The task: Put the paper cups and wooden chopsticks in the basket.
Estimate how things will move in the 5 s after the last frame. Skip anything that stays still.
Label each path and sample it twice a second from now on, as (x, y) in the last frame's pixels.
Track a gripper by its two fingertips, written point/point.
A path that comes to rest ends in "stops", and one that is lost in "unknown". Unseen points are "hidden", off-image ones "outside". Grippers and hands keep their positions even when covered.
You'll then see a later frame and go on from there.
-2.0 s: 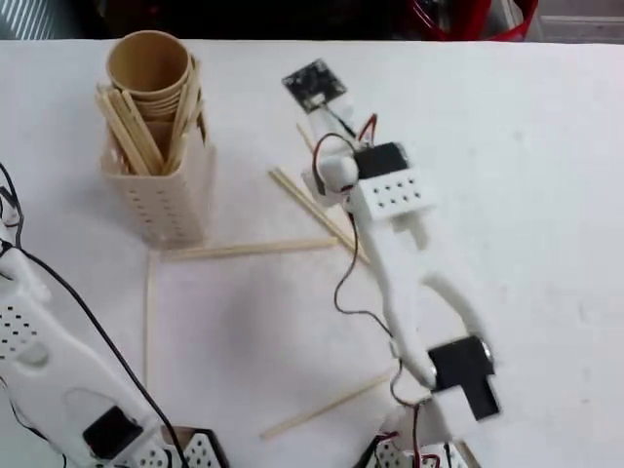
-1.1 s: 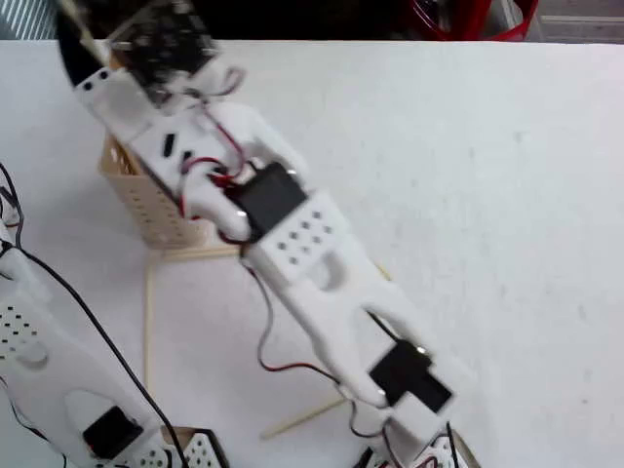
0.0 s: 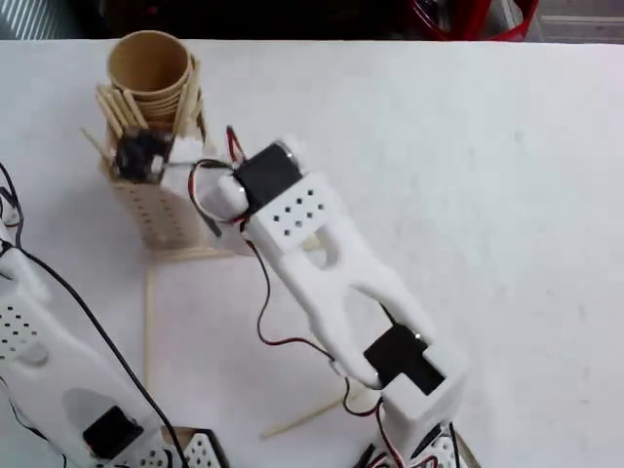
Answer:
wooden chopstick: (250, 248) (250, 248) (250, 249) (259, 257) (281, 226) (233, 114) (189, 104) (145, 94) (118, 105) (132, 137) (132, 137)
wooden chopstick: (247, 252) (247, 252) (247, 253) (254, 264) (266, 275) stops
right gripper: (185, 203)/(203, 175) (261, 265)/(270, 238) (268, 266)/(273, 244) (275, 264)/(278, 255) (289, 239)/(294, 231) (257, 157)/(269, 147) (213, 149)/(226, 138) (170, 141)/(183, 130) (142, 137)/(160, 122) (194, 197)/(213, 175) (253, 280)/(265, 254)

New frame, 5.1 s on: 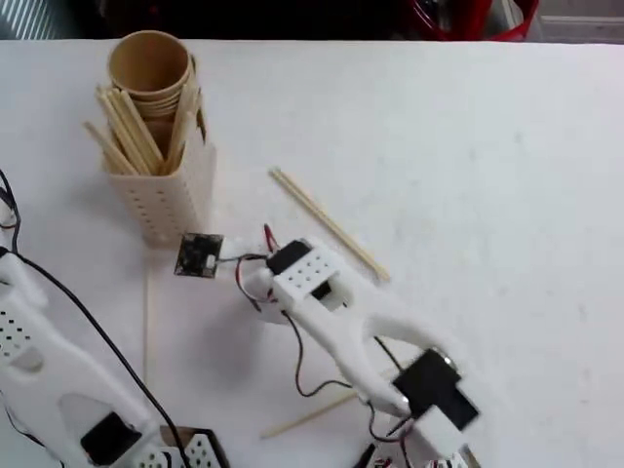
wooden chopstick: (266, 275) (273, 284) (281, 293) (219, 223) (157, 153) (96, 83) (108, 87) (151, 113) (176, 142) stops
right gripper: (265, 296)/(275, 270) (276, 299)/(284, 282) (288, 301)/(293, 293) (218, 227)/(226, 219) (149, 152)/(160, 145) (79, 77)/(94, 70) (102, 98)/(123, 86) (167, 143)/(195, 125) (258, 248)/(274, 226) (351, 392)/(341, 366) (352, 402)/(343, 383)

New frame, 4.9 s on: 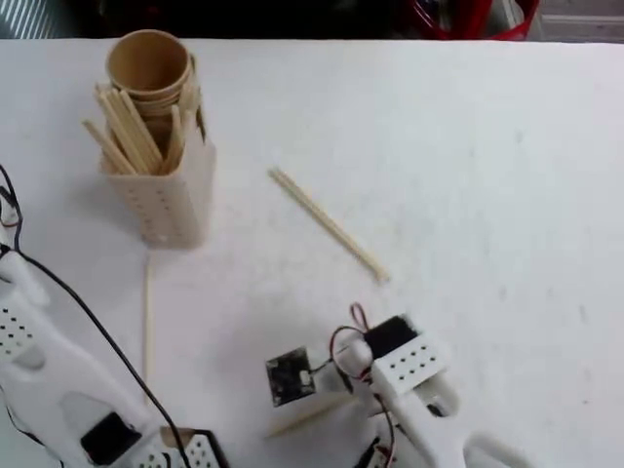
wooden chopstick: (343, 398) (344, 399) (344, 399) (324, 341) (304, 282) (283, 216) (177, 90) (88, 73) (106, 154) (109, 170) (109, 170)
right gripper: (352, 403)/(342, 381) (351, 402)/(346, 391) (351, 401)/(347, 392) (330, 345)/(330, 337) (309, 290)/(312, 282) (289, 230)/(296, 221) (167, 93)/(181, 85) (76, 77)/(92, 67) (80, 83)/(109, 64) (200, 143)/(226, 122) (311, 209)/(332, 192)

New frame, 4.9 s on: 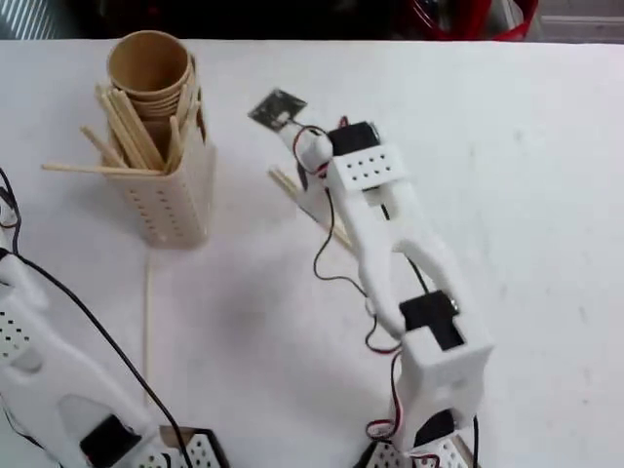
wooden chopstick: (332, 222) (332, 222) (334, 222) (338, 220) (292, 172) (130, 111) (80, 94) hidden (123, 161) stops
right gripper: (308, 207)/(330, 189) (324, 220)/(341, 206) (326, 220)/(339, 209) (331, 217)/(340, 211) (287, 175)/(296, 169) (124, 116)/(136, 105) (83, 110)/(97, 98) (111, 156)/(132, 131) (231, 237)/(245, 207) (305, 238)/(323, 214) (315, 236)/(330, 216)

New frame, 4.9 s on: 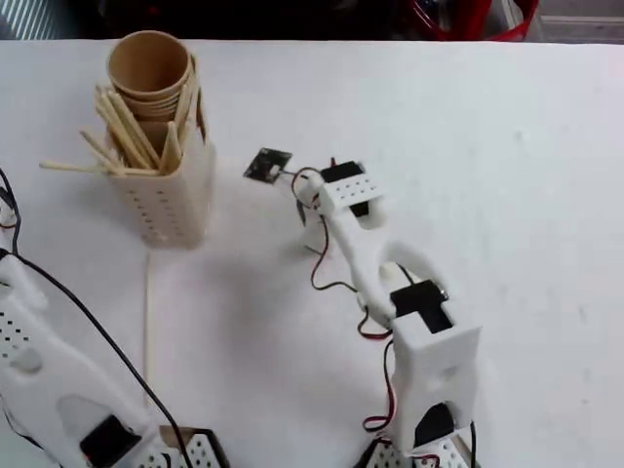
wooden chopstick: (327, 226) (334, 220) (338, 206) (276, 159) (149, 112) (100, 83) (119, 119) (135, 142) stops
right gripper: (313, 238)/(329, 216) (325, 227)/(337, 213) (335, 211)/(343, 203) (272, 166)/(283, 157) (136, 112)/(151, 100) (90, 84)/(103, 73) (124, 140)/(144, 120) (272, 221)/(296, 202) (360, 267)/(382, 252) (366, 290)/(386, 276) (372, 312)/(389, 300)

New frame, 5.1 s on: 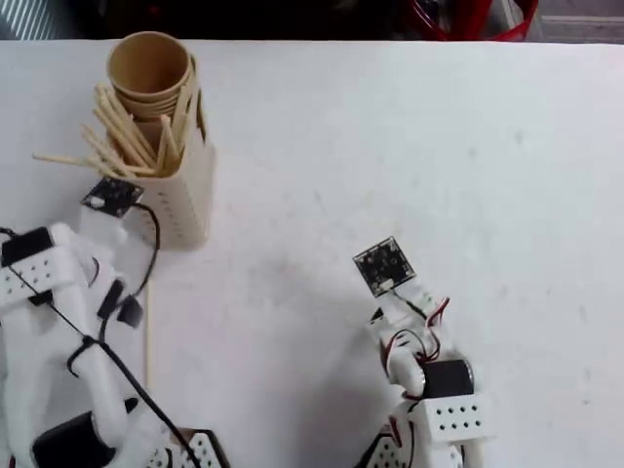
left gripper: (97, 297)/(136, 314) (90, 291)/(127, 304) (100, 299)/(134, 314) (123, 321)/(152, 340) (125, 331)/(150, 346) (131, 338)/(150, 349) (138, 341)/(152, 348) (135, 340)/(151, 349) (91, 322)/(108, 330) (70, 314)/(93, 326) (83, 324)/(111, 336)

